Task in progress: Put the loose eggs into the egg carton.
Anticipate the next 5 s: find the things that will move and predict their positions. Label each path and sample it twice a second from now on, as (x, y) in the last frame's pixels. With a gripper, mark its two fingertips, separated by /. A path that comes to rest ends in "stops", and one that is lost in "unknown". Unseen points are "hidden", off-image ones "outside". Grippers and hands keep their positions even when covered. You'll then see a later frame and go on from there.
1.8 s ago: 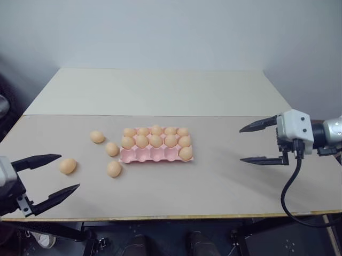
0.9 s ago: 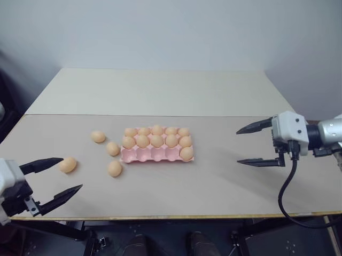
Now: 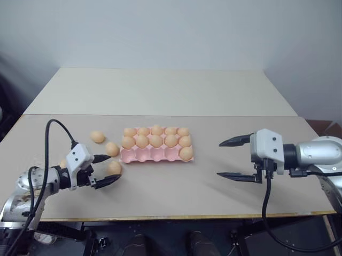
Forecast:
brown egg: (114, 169) (115, 169) (118, 158) (136, 148) (164, 143) (173, 151) stops
left gripper: (111, 156)/(121, 175) (115, 162)/(125, 174) (120, 150)/(129, 165) (138, 139)/(146, 155) (167, 135)/(173, 151) (170, 139)/(173, 158) (130, 143)/(140, 162) (89, 146)/(106, 166) (57, 147)/(80, 163) (52, 147)/(77, 156) (65, 153)/(84, 159)
right gripper: (219, 145)/(216, 173) (220, 144)/(217, 172) (222, 142)/(218, 171) (228, 141)/(223, 169) (238, 139)/(230, 168) (240, 139)/(230, 168) (227, 140)/(223, 170) (215, 142)/(216, 173) (207, 143)/(211, 174) (209, 145)/(212, 176) (213, 147)/(215, 177)

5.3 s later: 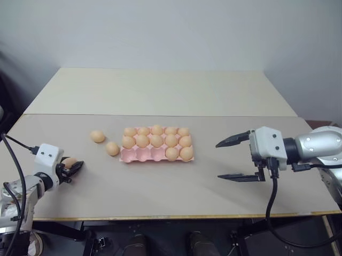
brown egg: (69, 165) (84, 160) (135, 143) (159, 148) (158, 150) (158, 152) stops
left gripper: (71, 157)/(84, 161) (88, 152)/(99, 158) (145, 134)/(150, 145) (168, 141)/(171, 152) (145, 133)/(152, 149) (116, 130)/(129, 150) (76, 143)/(96, 161) (83, 142)/(101, 158) (104, 139)/(117, 155) (115, 138)/(124, 155) (119, 138)/(125, 154)

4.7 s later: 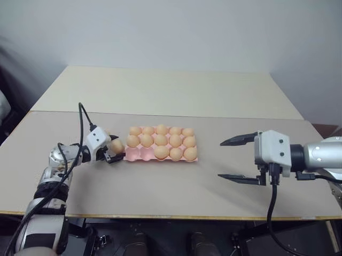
brown egg: (116, 146) (114, 148) (105, 150) (121, 144) (141, 147) (145, 152) stops
left gripper: (119, 137)/(126, 154) (120, 139)/(124, 153) (114, 141)/(118, 155) (133, 135)/(136, 150) (149, 133)/(153, 152) (125, 137)/(132, 158) (81, 142)/(96, 161) (71, 131)/(91, 144) (89, 123)/(108, 132) (100, 127)/(115, 134) (107, 126)/(118, 134)

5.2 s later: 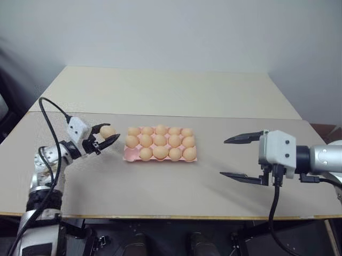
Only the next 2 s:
brown egg: (107, 132) (121, 142) (131, 154) stops
left gripper: (111, 124)/(120, 134) (126, 133)/(132, 148) (131, 132)/(137, 153) (102, 130)/(111, 154) (77, 139)/(89, 166)
right gripper: (223, 142)/(220, 173) (223, 142)/(219, 173) (223, 142)/(219, 173) (226, 142)/(221, 173) (235, 143)/(231, 172)

